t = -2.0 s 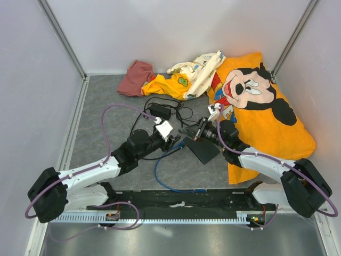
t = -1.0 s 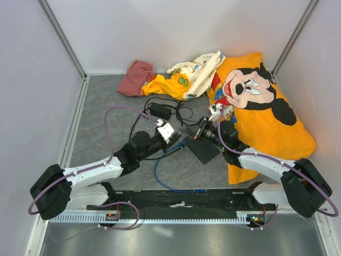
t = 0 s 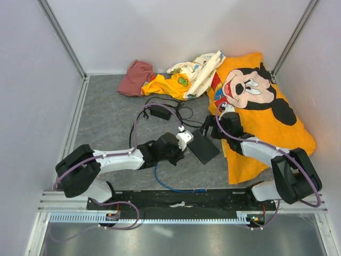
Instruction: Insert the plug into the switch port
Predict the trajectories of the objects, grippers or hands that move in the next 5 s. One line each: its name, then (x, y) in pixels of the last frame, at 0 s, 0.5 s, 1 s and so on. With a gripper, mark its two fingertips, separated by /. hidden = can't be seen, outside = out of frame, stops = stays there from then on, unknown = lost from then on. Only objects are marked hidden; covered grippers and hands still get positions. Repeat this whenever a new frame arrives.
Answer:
robot's right gripper: (199, 129)/(213, 131) (197, 135)/(210, 136) (194, 135)/(207, 135) (192, 135)/(205, 135) (191, 134)/(203, 134) (191, 134)/(203, 134) (191, 134)/(203, 134) (191, 134)/(203, 134) (191, 134)/(203, 134) (191, 133)/(202, 134) (190, 133)/(200, 134)

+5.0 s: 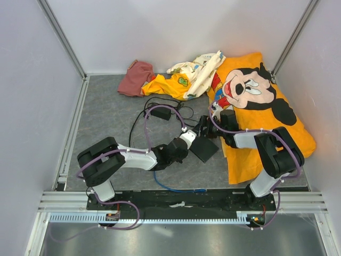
grey network cable: hidden hidden hidden hidden hidden (150, 157) (150, 157) (149, 160) (146, 166) stops
black network cable: (165, 104) (165, 104) (165, 104) (165, 104) (165, 104) (165, 104) (167, 107) (166, 114) (155, 121) (151, 124) (150, 122)
long black network cable: (148, 131) (148, 131) (148, 131) (148, 131) (148, 131) (148, 131) (148, 131) (144, 135) (138, 142) (135, 145) (135, 145)
black power adapter: (160, 111) (160, 111) (160, 111) (160, 111) (160, 111) (160, 111) (157, 115) (146, 125) (132, 132) (127, 135) (127, 135)
robot's left gripper: (183, 150)/(183, 150) (184, 148)/(184, 148) (183, 146)/(183, 146) (184, 146)/(185, 147) (180, 140)/(188, 145) (156, 107)/(172, 110) (161, 103)/(174, 106) (130, 126)/(143, 126) (132, 107)/(145, 106) (137, 109)/(143, 109) (141, 112)/(141, 112)
robot's right gripper: (190, 133)/(200, 134) (188, 134)/(199, 133) (188, 133)/(199, 133) (190, 134)/(203, 133) (196, 136)/(211, 136) (200, 125)/(216, 123) (201, 127)/(216, 125) (198, 127)/(213, 125) (195, 128)/(209, 126) stops

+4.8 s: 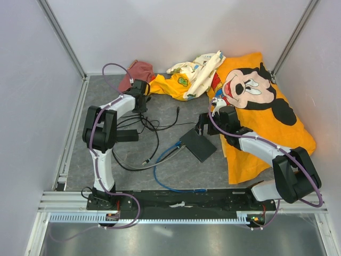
black network cable: (151, 124) (138, 114) (113, 98) (110, 103) (103, 110) (97, 117) (106, 121) (109, 122) (113, 125) (118, 130) (118, 135)
long black network cable: (135, 145) (136, 144) (138, 142) (138, 142) (138, 142) (138, 142) (138, 142) (138, 142) (140, 143) (142, 143) (145, 142)
black power adapter: (127, 135) (127, 136) (127, 137) (127, 137) (127, 137) (127, 137) (127, 137) (127, 137) (132, 132) (137, 127) (148, 123)
robot's left gripper: (139, 112)/(143, 112) (128, 100)/(128, 100) (91, 61)/(91, 61) (101, 79)/(101, 79) (82, 110)/(82, 110) (75, 100)/(75, 100) (103, 105)/(103, 105) (102, 109)/(102, 109) (105, 111)/(105, 111) (119, 120)/(119, 120) (108, 118)/(108, 118)
robot's right gripper: (195, 128)/(209, 125) (194, 128)/(208, 125) (194, 126)/(208, 124) (192, 130)/(205, 127) (191, 133)/(203, 130) (180, 138)/(192, 132) (156, 136)/(164, 129) (137, 128)/(143, 120) (137, 115)/(137, 115) (147, 106)/(147, 106) (162, 104)/(162, 104)

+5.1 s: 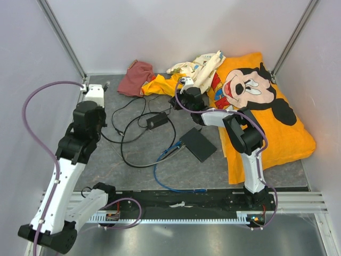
black network cable: (115, 136) (126, 136) (144, 146) (151, 160) (152, 167) (150, 165) (149, 164) (149, 167) (151, 167) (158, 180) (165, 190)
robot's left gripper: (98, 112)/(98, 112) (112, 111)/(112, 111) (144, 130)/(144, 130) (154, 140)/(154, 140) (159, 145)/(159, 145) (158, 145)/(159, 147) (165, 132)/(169, 143) (174, 138)/(176, 143) (176, 141)/(176, 141) (177, 155)/(177, 155) (181, 157)/(181, 157)
robot's right gripper: (169, 101)/(169, 101) (164, 113)/(173, 110) (175, 110)/(187, 104) (178, 134)/(183, 121) (178, 136)/(180, 124) (179, 134)/(179, 134) (178, 139)/(178, 139) (178, 139)/(178, 139) (178, 140)/(178, 138) (184, 133)/(193, 122) (196, 128)/(209, 127)

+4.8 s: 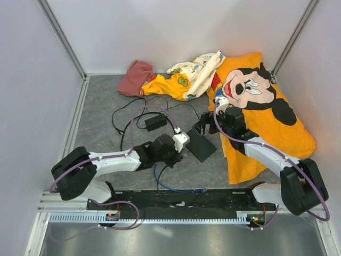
black network switch: (198, 145) (198, 145) (198, 145) (198, 143) (197, 141) (197, 139) (199, 134) stops
black network cable: (163, 190) (169, 191) (171, 190) (173, 189) (173, 188) (175, 186) (177, 176) (178, 172) stops
long black network cable: (148, 140) (148, 140) (148, 140) (148, 140) (148, 140) (148, 139) (148, 135) stops
blue network cable: (161, 176) (161, 176) (161, 176) (161, 176) (161, 176) (161, 175) (165, 171) (165, 167) stops
robot's left gripper: (180, 159)/(180, 159) (181, 154)/(181, 154) (183, 152)/(183, 152) (183, 151)/(183, 151) (182, 149)/(182, 149) (182, 147)/(182, 147) (182, 138)/(185, 139) (182, 127)/(194, 133) (149, 125)/(164, 127) (121, 130)/(138, 129) (81, 132)/(98, 129)
robot's right gripper: (193, 126)/(206, 121) (198, 130)/(210, 131) (195, 134)/(206, 135) (192, 133)/(201, 134) (190, 133)/(199, 133) (188, 133)/(197, 132) (190, 127)/(202, 127) (200, 110)/(216, 109) (211, 111)/(227, 110) (223, 116)/(242, 116) (248, 113)/(270, 117)

